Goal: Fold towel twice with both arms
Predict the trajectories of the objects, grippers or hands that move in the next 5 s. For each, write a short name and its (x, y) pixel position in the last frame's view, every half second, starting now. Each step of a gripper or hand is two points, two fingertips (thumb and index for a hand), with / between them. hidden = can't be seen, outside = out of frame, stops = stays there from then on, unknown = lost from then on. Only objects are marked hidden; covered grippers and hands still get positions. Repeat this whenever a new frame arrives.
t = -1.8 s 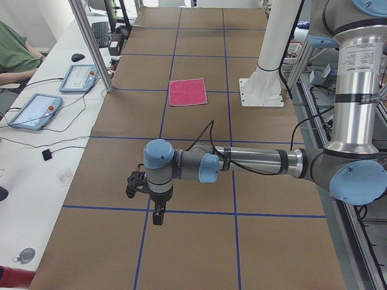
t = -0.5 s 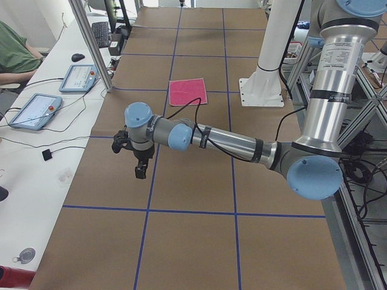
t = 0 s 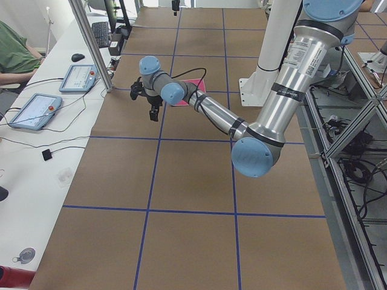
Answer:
reacher stick with green handle: (48, 33) (50, 31) (52, 28) (49, 29) (45, 31) (48, 29) (44, 28) (37, 26) (45, 28) (56, 31) hidden
robot's left gripper: (156, 123)/(160, 109) (171, 103)/(172, 90) (188, 96)/(185, 83) (201, 98)/(197, 86) (205, 102)/(201, 90) (206, 102)/(202, 91) (206, 103)/(202, 93) (206, 104)/(203, 94) (207, 105)/(204, 96) stops
robot's right gripper: (177, 16)/(180, 12) (177, 26)/(180, 23) (179, 41)/(183, 39) (186, 51)/(190, 49) (189, 53)/(192, 52) stops

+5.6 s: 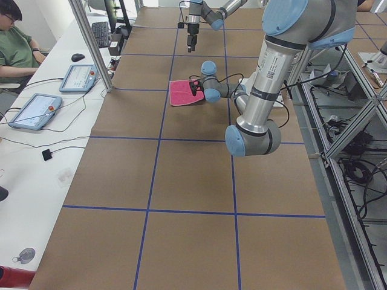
reacher stick with green handle: hidden hidden hidden hidden hidden hidden (38, 18) (23, 21) (1, 25) hidden hidden
hand on the left: outside outside outside outside outside outside (39, 55)/(44, 57) (28, 47)/(33, 49) (13, 35)/(18, 37) outside outside
robot's right gripper: (190, 53)/(194, 52) (194, 59)/(198, 57) (198, 68)/(201, 65) (199, 74)/(201, 71) (201, 76)/(203, 73) (202, 78)/(204, 75) (202, 80)/(204, 77) stops

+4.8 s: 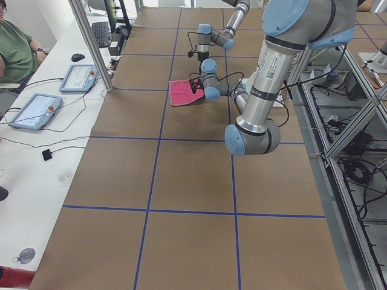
reacher stick with green handle: hidden hidden hidden hidden hidden hidden (36, 22) (29, 17) (21, 14) (13, 14) (6, 15)
hand on the left: outside outside outside outside (7, 36)/(13, 40) (11, 38)/(16, 41) (16, 41)/(21, 44) (21, 43)/(26, 46) (20, 38)/(23, 40) (15, 26)/(14, 28) (10, 15)/(5, 16)
hand on the right: (44, 57)/(42, 63) (44, 57)/(42, 63) (44, 57)/(42, 63) (44, 57)/(42, 63) (44, 57)/(42, 63) (38, 49)/(35, 53) (28, 37)/(23, 37) (24, 32)/(18, 31) outside outside outside
robot's left gripper: (206, 95)/(206, 95) (205, 95)/(205, 95) (205, 94)/(205, 93) (205, 93)/(205, 93) (202, 91)/(202, 91) (197, 91)/(197, 91) (194, 92)/(194, 92) (190, 93)/(189, 93) (186, 94)/(186, 94) stops
robot's right gripper: (202, 81)/(204, 79) (203, 79)/(203, 79) (202, 77)/(202, 77) (205, 75)/(205, 75) (206, 74)/(206, 74) (201, 71)/(201, 71) (194, 70)/(194, 70) (189, 71)/(189, 71) (185, 69)/(185, 69) stops

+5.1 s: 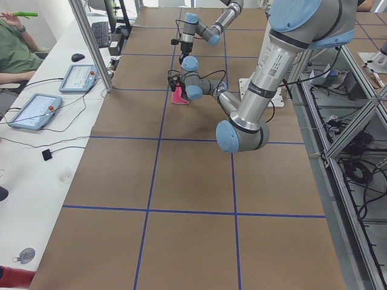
robot's left gripper: (183, 93)/(183, 93) (183, 92)/(183, 92) (183, 93)/(183, 93) (183, 93)/(183, 93) (184, 95)/(182, 89) (180, 95)/(176, 82) (173, 95)/(170, 82) (172, 98)/(169, 84) (178, 97)/(174, 84) (185, 100)/(181, 87) (184, 101)/(181, 89)
robot's right gripper: (183, 71)/(183, 71) (183, 72)/(183, 72) (183, 72)/(183, 72) (183, 71)/(183, 71) (180, 71)/(184, 70) (179, 70)/(185, 69) (184, 75)/(189, 73) (185, 77)/(190, 74) (179, 71)/(184, 69) (175, 68)/(181, 66) (175, 67)/(180, 66)

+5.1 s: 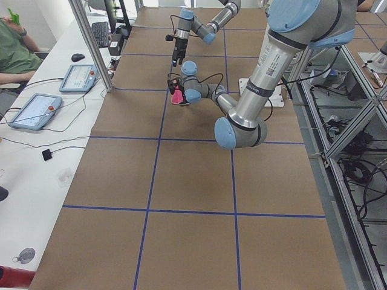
robot's left gripper: (184, 102)/(180, 90) (182, 101)/(179, 89) (181, 98)/(178, 86) (180, 97)/(177, 85) (180, 95)/(176, 83) (178, 94)/(174, 82) (176, 93)/(173, 81) (173, 90)/(170, 78) (165, 88)/(163, 76) (162, 87)/(159, 75) (160, 87)/(157, 74)
robot's right gripper: (175, 67)/(180, 66) (175, 67)/(180, 65) (175, 67)/(180, 65) (174, 65)/(179, 63) (173, 62)/(178, 61) (172, 61)/(178, 60) (172, 61)/(177, 60) (172, 60)/(177, 59) (175, 64)/(180, 63) (181, 73)/(185, 71) (184, 77)/(188, 74)

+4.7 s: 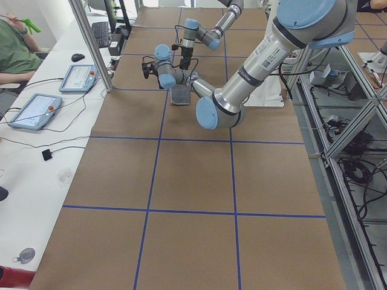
pink and grey towel: (180, 92) (180, 92) (180, 92) (180, 92) (180, 92) (181, 90) (183, 88) (192, 91) (203, 94) (206, 94) (208, 94)
reacher stick with green handle: (6, 17) (9, 19) (11, 21) (12, 20) (13, 20) (12, 20) (11, 19) (13, 21) stops
robot's right gripper: (182, 75)/(186, 72) (185, 78)/(189, 75) (186, 80)/(190, 76) (186, 80)/(189, 78) (187, 80)/(188, 79) (183, 74)/(183, 74) (186, 70)/(186, 70) (203, 75)/(203, 75) (217, 82)/(217, 82) (215, 82)/(216, 81) (197, 68)/(201, 67)

